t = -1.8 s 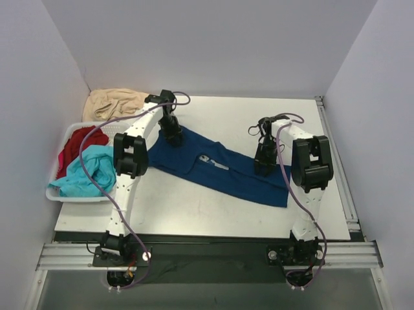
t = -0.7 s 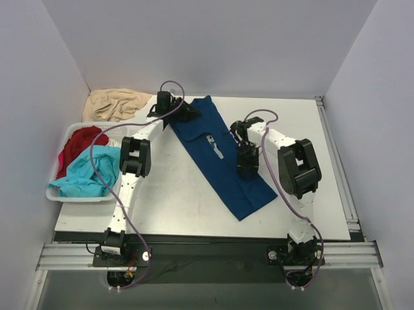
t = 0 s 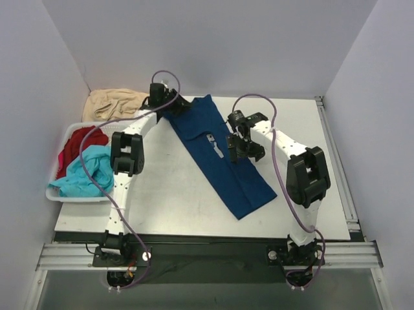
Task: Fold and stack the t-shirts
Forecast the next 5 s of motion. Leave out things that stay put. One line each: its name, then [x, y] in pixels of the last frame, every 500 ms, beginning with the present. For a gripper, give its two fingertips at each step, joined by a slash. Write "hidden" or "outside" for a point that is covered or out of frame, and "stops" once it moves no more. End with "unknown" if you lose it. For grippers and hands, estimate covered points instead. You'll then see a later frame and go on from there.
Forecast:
dark blue t-shirt: [219, 157] [219, 157] [219, 157] [208, 163] [204, 166] [205, 166] [206, 167] [205, 166] [203, 164] [196, 156] [193, 160]
robot's left gripper: [190, 108]/[193, 105] [171, 98]/[176, 95] [165, 120]/[168, 118] [154, 131]/[158, 130] [155, 141]/[160, 139] [176, 177]/[180, 177] [199, 179]/[208, 179] [206, 182]/[217, 182] [197, 179]/[208, 178] [187, 169]/[198, 169] [185, 178]/[195, 180]
robot's right gripper: [238, 163]/[256, 160] [228, 171]/[246, 166] [225, 180]/[242, 175] [200, 191]/[217, 187] [202, 189]/[219, 186] [230, 174]/[249, 173] [249, 177]/[268, 179] [266, 176]/[285, 182] [266, 179]/[284, 185] [265, 179]/[282, 185] [259, 180]/[277, 185]

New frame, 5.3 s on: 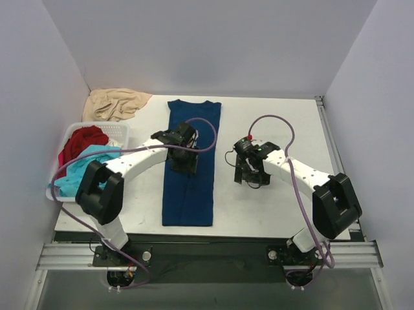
dark blue t-shirt: [191, 163] [191, 163] [191, 163] [191, 163] [191, 163] [191, 163] [192, 164] [193, 164] [194, 159] [195, 149] [196, 143]
robot's left gripper: [183, 173]/[195, 174] [161, 199]/[173, 198] [160, 214]/[172, 212] [159, 221]/[170, 218] [159, 225]/[169, 223] [166, 223]/[167, 223] [165, 222]/[165, 222] [166, 216]/[166, 216] [169, 199]/[169, 199] [176, 175]/[176, 175] [176, 151]/[176, 151]
robot's right gripper: [241, 182]/[259, 184] [212, 196]/[227, 194] [203, 212]/[216, 208] [204, 218]/[213, 215] [206, 221]/[215, 218] [210, 222]/[213, 222] [214, 225]/[216, 225] [215, 222]/[217, 222] [213, 205]/[215, 204] [218, 170]/[221, 169] [218, 145]/[220, 145]

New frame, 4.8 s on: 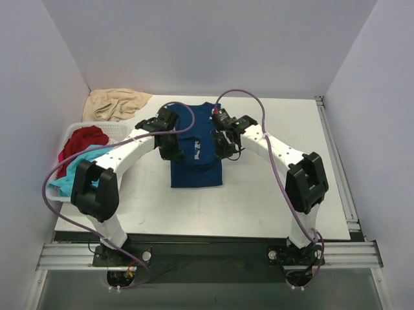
dark blue t-shirt: [196, 145] [196, 140] [196, 138] [195, 136] [195, 136] [195, 136] [195, 137] [195, 142] [193, 156] [191, 169] [190, 171]
robot's left gripper: [179, 159]/[179, 159] [176, 146]/[176, 146] [177, 138]/[180, 137] [172, 124]/[184, 120] [168, 157]/[181, 153] [169, 169]/[180, 163] [172, 168]/[175, 166] [175, 171]/[175, 171] [168, 181]/[168, 181] [162, 194]/[162, 194] [161, 181]/[161, 181]
robot's right gripper: [218, 158]/[220, 157] [217, 139]/[219, 139] [216, 134]/[223, 135] [227, 125]/[236, 128] [214, 162]/[225, 163] [212, 162]/[222, 163] [211, 167]/[219, 168] [214, 173]/[216, 174] [218, 185]/[220, 185] [216, 197]/[218, 197] [217, 180]/[219, 180]

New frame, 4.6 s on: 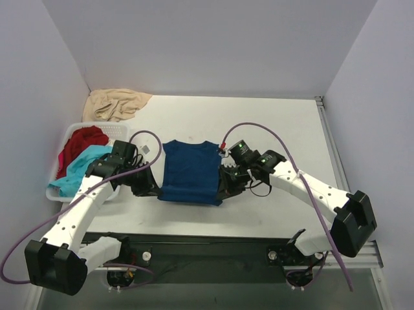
dark blue t-shirt: [191, 173] [190, 170] [189, 168] [187, 167] [186, 174] [185, 177] [186, 170] [186, 167] [186, 167] [184, 169] [180, 171]
robot's left gripper: [161, 193]/[161, 193] [161, 176]/[161, 176] [164, 160]/[164, 160] [156, 170]/[156, 170] [152, 187]/[152, 187] [158, 171]/[158, 171] [166, 150]/[170, 148] [155, 145]/[172, 139] [147, 147]/[166, 141] [142, 172]/[161, 166] [144, 184]/[163, 176]
robot's right gripper: [217, 198]/[219, 197] [217, 172]/[219, 172] [217, 159]/[219, 159] [212, 178]/[214, 178] [209, 192]/[210, 191] [210, 164]/[212, 164] [206, 143]/[212, 144] [216, 142]/[225, 144] [213, 165]/[226, 166] [203, 171]/[215, 171] [196, 177]/[207, 178]

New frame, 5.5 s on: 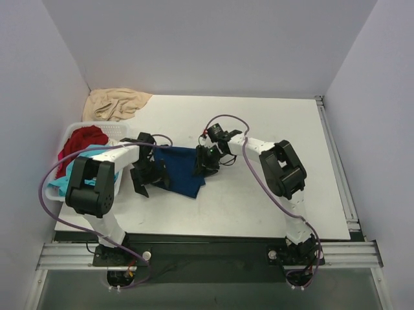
dark blue t-shirt: [177, 171] [197, 164] [213, 159] [219, 158] [215, 160] [206, 170] [204, 172] [204, 172] [202, 169] [199, 167] [197, 166]
robot's left gripper: [149, 196]/[168, 189] [153, 189]/[173, 184] [161, 171]/[180, 166] [180, 158]/[198, 155] [177, 165]/[196, 166] [162, 182]/[182, 185] [166, 162]/[187, 161] [165, 166]/[185, 163] [163, 158]/[182, 154] [162, 156]/[181, 151] [161, 151]/[180, 146]
robot's right gripper: [193, 176]/[200, 177] [213, 169]/[216, 170] [236, 161]/[239, 161] [240, 157]/[252, 156] [226, 155]/[238, 153] [220, 175]/[230, 174] [220, 171]/[230, 170] [223, 166]/[233, 166] [223, 164]/[233, 164] [223, 166]/[234, 166] [215, 167]/[228, 168]

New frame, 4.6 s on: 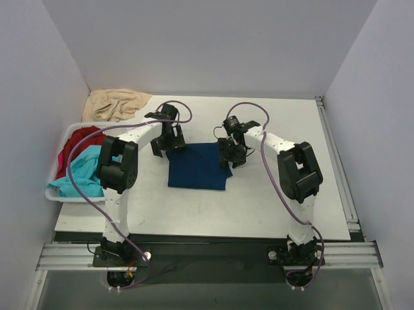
dark blue t-shirt: [199, 166] [196, 166] [191, 166] [191, 167] [229, 159] [263, 138] [282, 131] [294, 127] [294, 127] [295, 127] [301, 128]
robot's left gripper: [163, 156]/[181, 151] [157, 145]/[177, 141] [150, 150]/[169, 145] [146, 150]/[166, 144] [150, 146]/[169, 140] [154, 144]/[173, 139] [159, 143]/[176, 138] [162, 138]/[179, 133] [161, 143]/[178, 138] [161, 141]/[178, 136] [159, 136]/[177, 132]
robot's right gripper: [221, 166]/[233, 166] [214, 166]/[226, 168] [209, 169]/[211, 170] [214, 169]/[216, 169] [252, 159]/[255, 159] [284, 136]/[287, 136] [303, 132]/[306, 132] [307, 125]/[322, 127] [273, 121]/[285, 124] [275, 136]/[285, 140] [286, 141]/[295, 146]

